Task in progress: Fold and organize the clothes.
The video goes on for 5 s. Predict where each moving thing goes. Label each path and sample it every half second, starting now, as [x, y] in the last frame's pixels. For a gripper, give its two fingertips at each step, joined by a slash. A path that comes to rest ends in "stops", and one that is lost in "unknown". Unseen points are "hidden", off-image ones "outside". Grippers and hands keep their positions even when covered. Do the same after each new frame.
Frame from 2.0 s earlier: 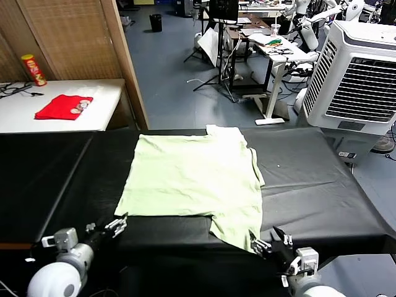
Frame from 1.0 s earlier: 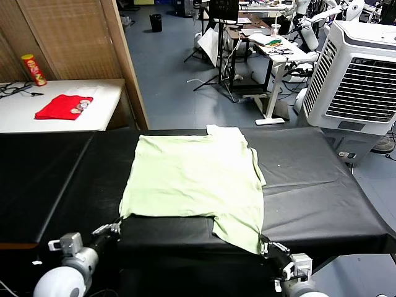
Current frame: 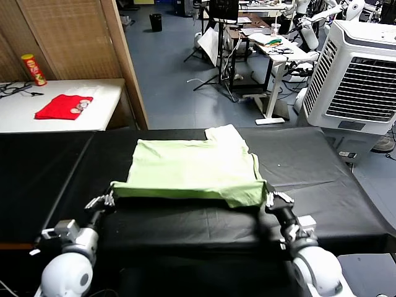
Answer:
light green shirt: [196, 170] [193, 166] [193, 166] [193, 166] [192, 173] [190, 183] [188, 190] [187, 194] stops
robot's left gripper: [113, 185]/[114, 184] [114, 174]/[116, 174] [104, 181]/[125, 179] [112, 195]/[130, 193] [116, 199]/[118, 199] [113, 219]/[115, 219] [97, 232]/[115, 230] [103, 180]/[128, 180] [117, 157]/[138, 156] [122, 162]/[141, 160] [131, 164]/[133, 163]
robot's right gripper: [255, 173]/[253, 174] [254, 167]/[249, 168] [261, 186]/[240, 192] [253, 195]/[244, 197] [257, 206]/[255, 206] [260, 229]/[257, 229] [272, 211]/[248, 218] [268, 150]/[246, 154] [253, 138]/[234, 140] [241, 144]/[224, 145] [232, 147]/[230, 147]

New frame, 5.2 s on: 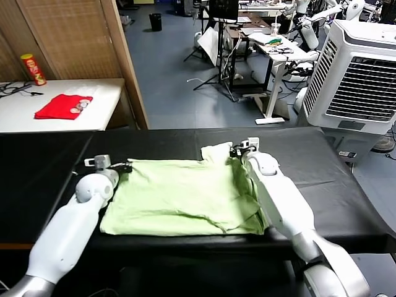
light green shirt: [187, 194] [186, 195] [184, 200] [184, 206] [185, 210] [185, 211] [184, 211] [184, 211] [183, 210] stops
robot's left gripper: [131, 162]/[132, 162] [122, 157]/[124, 157] [109, 174]/[111, 174] [106, 191]/[108, 191] [108, 203]/[110, 203] [105, 209]/[109, 209] [93, 204]/[118, 202] [104, 194]/[126, 191] [111, 195]/[117, 195] [109, 188]/[114, 188] [93, 196]/[117, 193]
robot's right gripper: [233, 141]/[232, 142] [245, 145]/[244, 145] [251, 168]/[249, 168] [251, 188]/[250, 189] [255, 199]/[253, 200] [258, 202]/[252, 204] [266, 177]/[244, 182] [250, 176]/[231, 181] [244, 178]/[241, 178] [247, 179]/[237, 181] [257, 179]/[235, 184]

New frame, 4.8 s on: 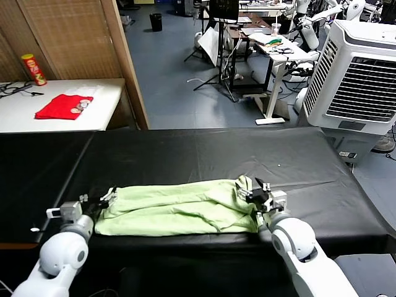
light green shirt: [181, 209] [181, 209] [173, 207] [152, 205] [156, 203] [168, 203] [172, 204] [174, 204] [174, 204] [164, 203] [145, 200]
robot's left gripper: [96, 190]/[117, 188] [101, 210]/[122, 206] [112, 210]/[114, 210] [68, 191]/[71, 191] [130, 197]/[133, 197] [184, 195]/[187, 195] [188, 194]/[203, 190] [134, 191]/[157, 187] [128, 200]/[148, 193] [136, 207]/[145, 198] [128, 199]/[130, 198]
robot's right gripper: [257, 178]/[236, 183] [257, 178]/[235, 183] [259, 177]/[236, 182] [262, 180]/[239, 184] [271, 184]/[248, 187] [269, 186]/[246, 190] [247, 185]/[225, 191] [218, 186]/[198, 198] [223, 176]/[201, 185] [227, 173]/[205, 181] [233, 173]/[210, 181]

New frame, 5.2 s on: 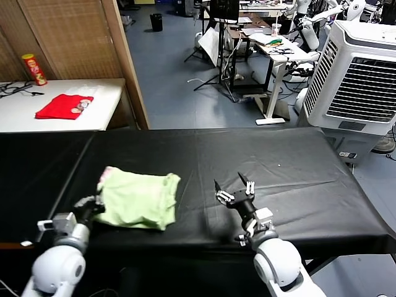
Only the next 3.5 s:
light green shirt: [138, 199] [116, 195] [105, 193] [131, 200] [131, 200] [137, 198] [150, 196] [164, 193]
robot's left gripper: [107, 191]/[109, 191] [62, 159]/[65, 160] [125, 188]/[128, 188] [164, 194]/[183, 198] [138, 187]/[164, 190] [125, 191]/[151, 193] [117, 196]/[144, 196] [120, 202]/[145, 201]
robot's right gripper: [237, 174]/[214, 182] [236, 178]/[213, 185] [244, 188]/[221, 193] [230, 197]/[208, 203] [190, 199]/[171, 203] [170, 199]/[165, 200] [209, 183]/[203, 187] [245, 179]/[224, 193]

